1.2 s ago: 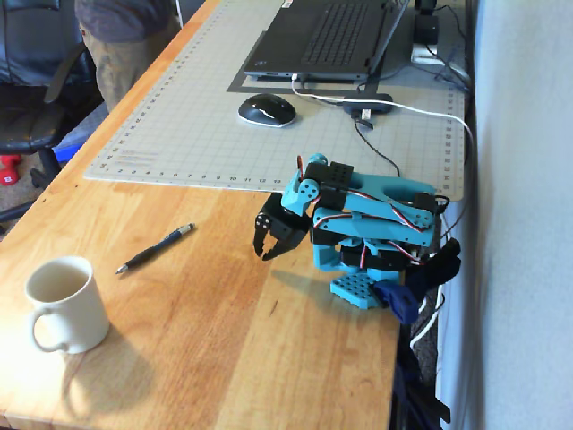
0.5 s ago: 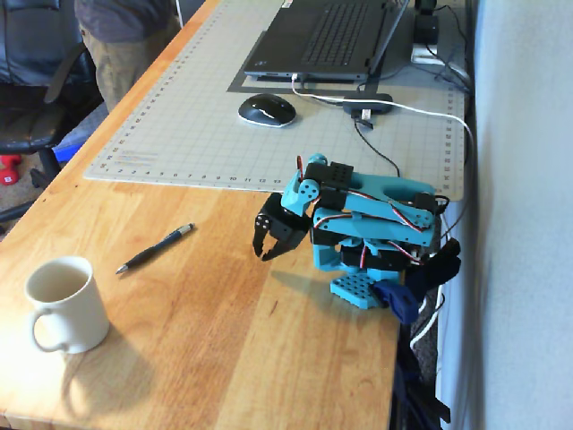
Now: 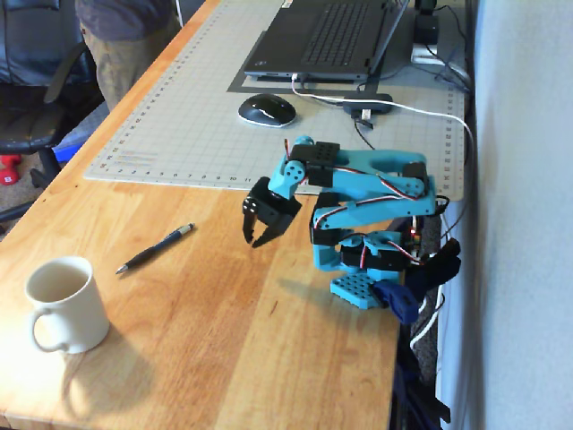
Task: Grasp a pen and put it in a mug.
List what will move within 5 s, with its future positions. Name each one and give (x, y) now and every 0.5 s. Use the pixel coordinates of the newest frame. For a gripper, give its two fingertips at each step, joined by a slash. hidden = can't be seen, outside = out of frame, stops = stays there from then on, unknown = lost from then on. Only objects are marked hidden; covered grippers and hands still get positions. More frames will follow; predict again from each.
black and blue pen: (156, 249) (156, 249) (156, 249) (155, 249) (160, 251) (163, 250) (164, 252) (168, 252) (151, 225) (118, 190) (92, 188)
black robot gripper: (248, 242)/(253, 246) (199, 217)/(209, 229) (150, 211)/(161, 232) (127, 226)/(137, 249) (135, 241)/(146, 262) (149, 242)/(160, 262) (161, 248)/(167, 260) (169, 251)/(173, 257) (150, 222)/(154, 229) (116, 186)/(120, 192) (90, 187)/(93, 187)

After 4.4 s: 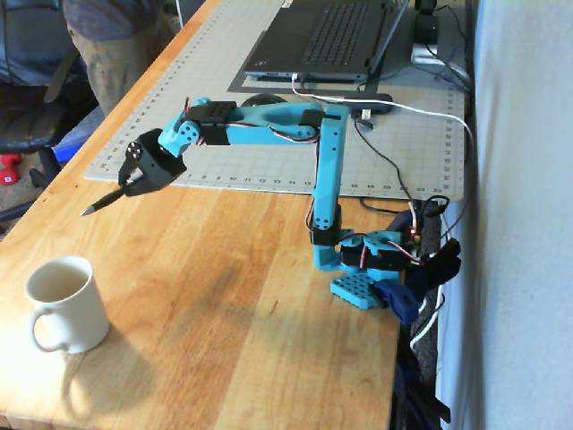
black and blue pen: (124, 191) (97, 188) (71, 186) (50, 209) (45, 230) (69, 265) (76, 289) (63, 294) (52, 298) stops
black robot gripper: (121, 185)/(125, 193) (95, 187)/(98, 188) (69, 188)/(72, 183) (48, 214)/(51, 206) (43, 235)/(46, 226) (41, 245)/(47, 229) (69, 227)/(81, 215) (118, 186)/(138, 190) (169, 163)/(192, 177) (225, 207)/(235, 213) (251, 229)/(256, 232)

